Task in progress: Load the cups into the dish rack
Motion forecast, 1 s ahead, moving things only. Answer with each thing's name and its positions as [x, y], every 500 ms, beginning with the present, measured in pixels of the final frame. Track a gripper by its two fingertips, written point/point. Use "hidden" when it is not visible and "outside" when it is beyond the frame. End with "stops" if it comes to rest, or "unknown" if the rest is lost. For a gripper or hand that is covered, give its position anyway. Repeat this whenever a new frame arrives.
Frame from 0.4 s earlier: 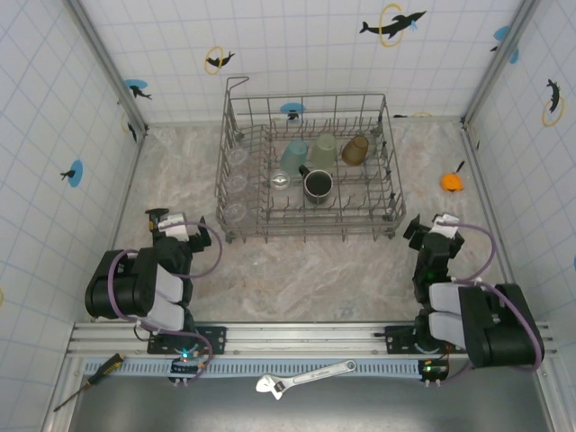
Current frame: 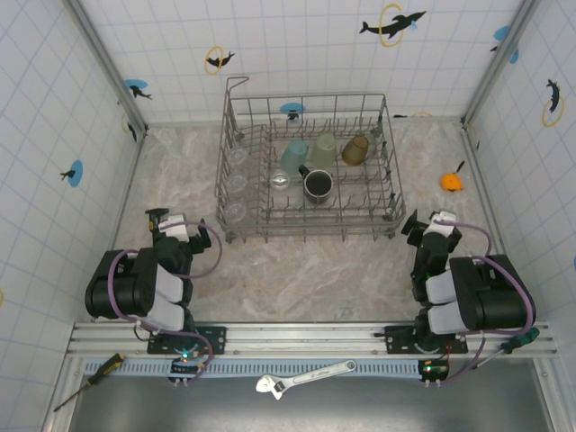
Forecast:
robot's right gripper: [417, 210]/[449, 221] [408, 218]/[440, 226] [409, 217]/[441, 225]

